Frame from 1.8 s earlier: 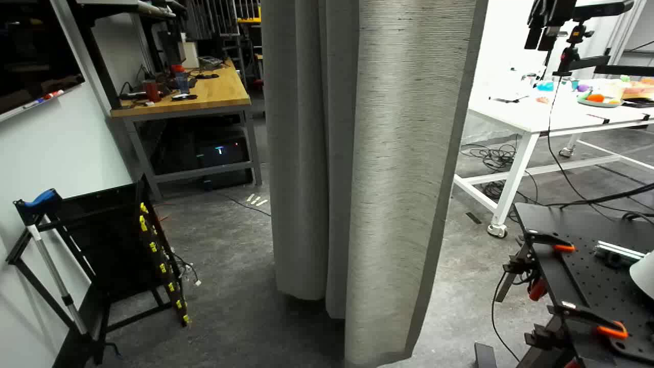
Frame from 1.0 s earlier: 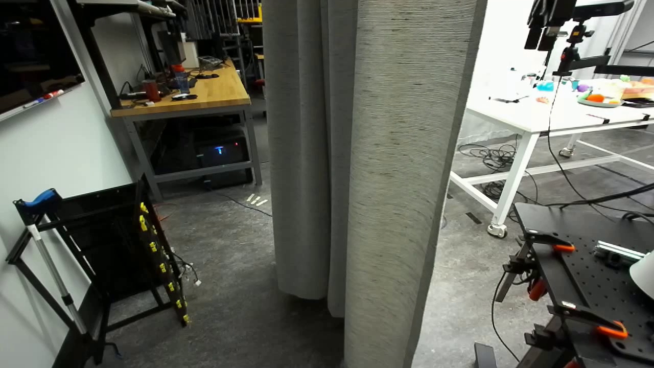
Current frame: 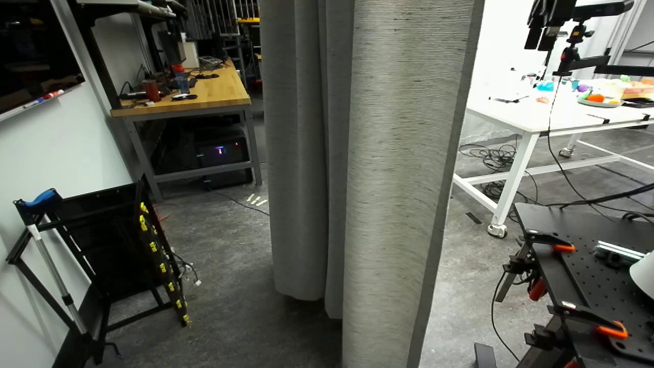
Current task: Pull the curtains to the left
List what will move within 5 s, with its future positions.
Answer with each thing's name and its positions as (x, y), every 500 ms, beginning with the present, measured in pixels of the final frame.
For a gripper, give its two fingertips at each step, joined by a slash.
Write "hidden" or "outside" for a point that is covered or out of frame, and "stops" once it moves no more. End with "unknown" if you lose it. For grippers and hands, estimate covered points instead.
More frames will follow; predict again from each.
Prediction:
grey curtain: (364, 169) (364, 169) (363, 169) (365, 169) (368, 169) (368, 169) (366, 169) (364, 169) (363, 169) (359, 169) (350, 169)
black robot gripper: (530, 48)/(545, 50) (530, 48)/(545, 50) (530, 48)/(545, 50) (529, 51)/(553, 53) (549, 55)/(593, 57) (569, 46)/(603, 50) (597, 40)/(619, 46) (579, 45)/(596, 55) (526, 48)/(557, 57) (462, 50)/(507, 56) (435, 48)/(464, 58)

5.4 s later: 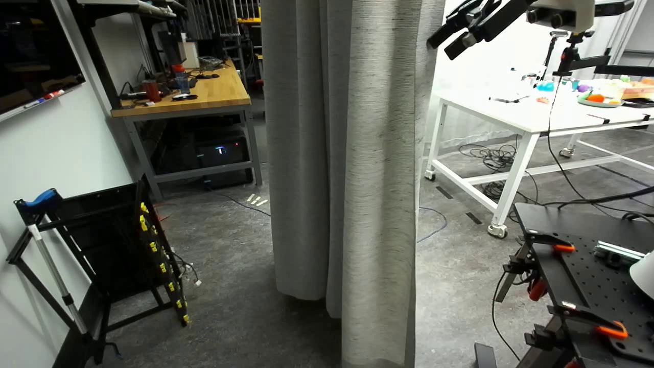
grey curtain: (348, 169) (351, 168) (354, 167) (357, 166) (361, 166) (392, 169) (441, 175) (460, 177) (465, 178) stops
black robot gripper: (429, 46)/(450, 57) (426, 49)/(441, 59) (423, 51)/(432, 61) (427, 60)/(431, 68) (434, 73)/(436, 79) (498, 85)/(500, 90) (600, 96)/(602, 101) outside outside outside outside

